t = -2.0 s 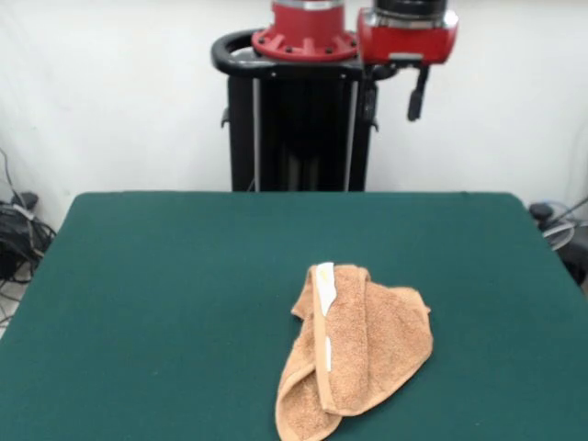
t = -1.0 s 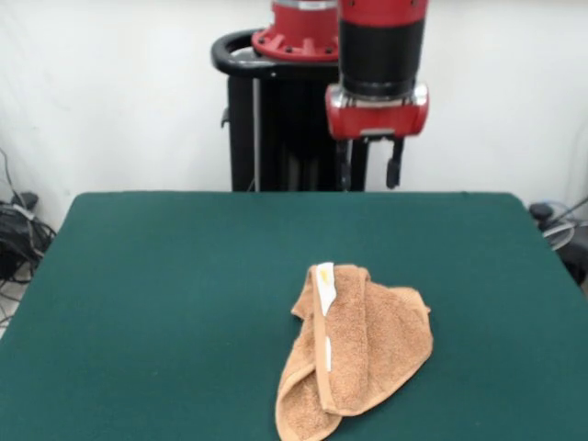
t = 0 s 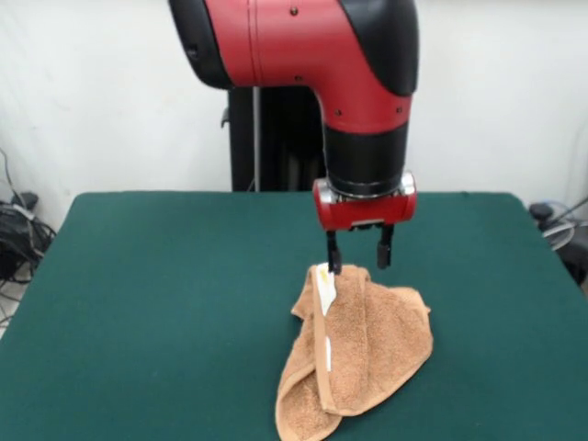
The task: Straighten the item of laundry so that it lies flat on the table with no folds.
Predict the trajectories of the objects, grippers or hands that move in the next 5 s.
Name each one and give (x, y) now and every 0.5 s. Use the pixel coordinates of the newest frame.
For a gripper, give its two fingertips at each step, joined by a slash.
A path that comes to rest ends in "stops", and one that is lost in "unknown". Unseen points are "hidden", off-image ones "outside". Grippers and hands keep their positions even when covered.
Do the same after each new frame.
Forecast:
orange towel: (350, 345) (350, 345) (350, 345) (350, 345) (350, 345) (352, 344) (354, 342) (356, 341) (359, 338) (361, 328) (374, 314)
gripper: (382, 262)/(347, 268) (380, 286)/(345, 292) (359, 298)/(323, 304) (315, 311)/(280, 317) (308, 325)/(276, 332) (315, 319)/(283, 326) (319, 289)/(287, 296) (333, 281)/(302, 288) (343, 277)/(312, 284) (365, 263)/(334, 271) (401, 242)/(372, 251)

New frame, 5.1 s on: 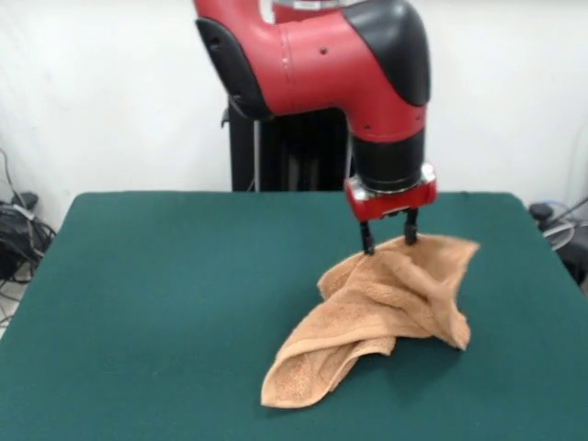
orange towel: (377, 311) (399, 296) stops
gripper: (411, 240)/(382, 249) (463, 220)/(435, 230) (457, 197)/(430, 206) (421, 175)/(392, 183) (413, 178)/(383, 186) (411, 197)/(379, 204) (398, 216)/(365, 222) (380, 239)/(348, 245) (386, 250)/(355, 257) (390, 250)/(359, 256) (394, 253)/(364, 260)

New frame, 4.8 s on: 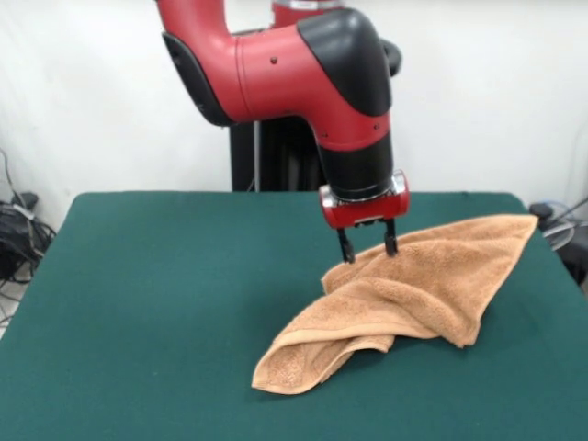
gripper: (392, 251)/(361, 258) (397, 255)/(367, 262) (397, 235)/(367, 243) (395, 215)/(366, 223) (405, 229)/(377, 237) (414, 225)/(386, 233) (411, 200)/(382, 208) (410, 220)/(379, 227) (409, 241)/(377, 248) (410, 246)/(378, 253) (429, 265)/(399, 273)

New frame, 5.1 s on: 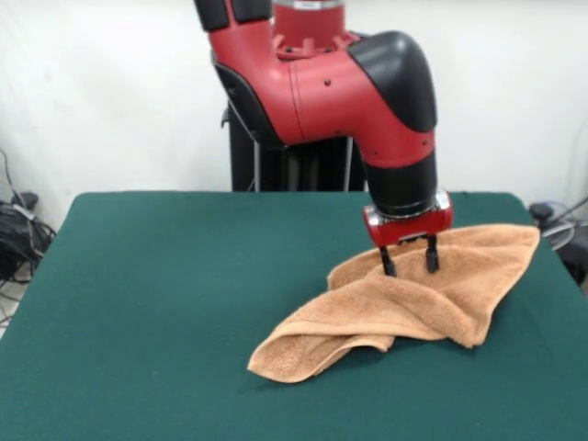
orange towel: (404, 295) (403, 294) (418, 300) (435, 303) (461, 319) (489, 332) (506, 330) stops
gripper: (433, 268)/(402, 276) (437, 275)/(407, 283) (452, 282)/(421, 290) (473, 294)/(442, 301) (512, 308)/(478, 314) (580, 314)/(544, 321) outside/(559, 301) (489, 173)/(458, 180) (441, 170)/(412, 177) (449, 189)/(419, 197) (453, 195)/(423, 203)

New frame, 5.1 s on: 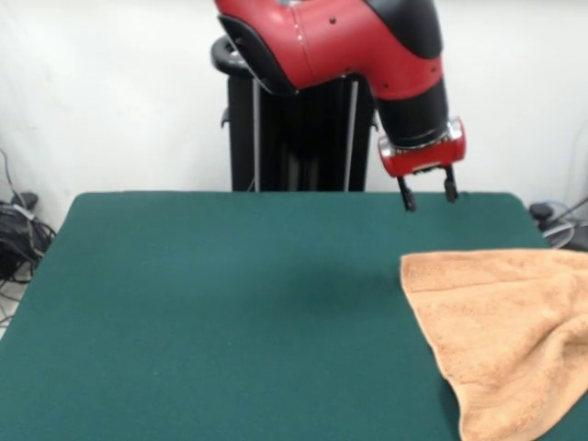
gripper: (454, 196)/(423, 204) (435, 223)/(404, 231) (413, 241)/(383, 248) (411, 247)/(382, 254) (419, 252)/(391, 260) (421, 255)/(394, 262) (426, 242)/(399, 249) (436, 215)/(408, 220) (447, 192)/(422, 190) (448, 172)/(429, 168) (415, 141)/(398, 136)

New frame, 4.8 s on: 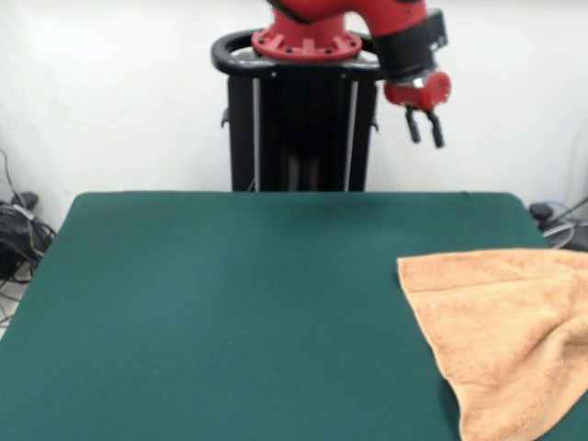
gripper: (438, 142)/(420, 138) (377, 141)/(363, 132) (351, 149)/(340, 140) (368, 158)/(355, 151) (395, 175)/(377, 171) (418, 177)/(395, 175) (414, 206)/(391, 203) (409, 241)/(385, 236) (404, 263)/(379, 257) (403, 275)/(378, 270) (419, 281)/(394, 276)

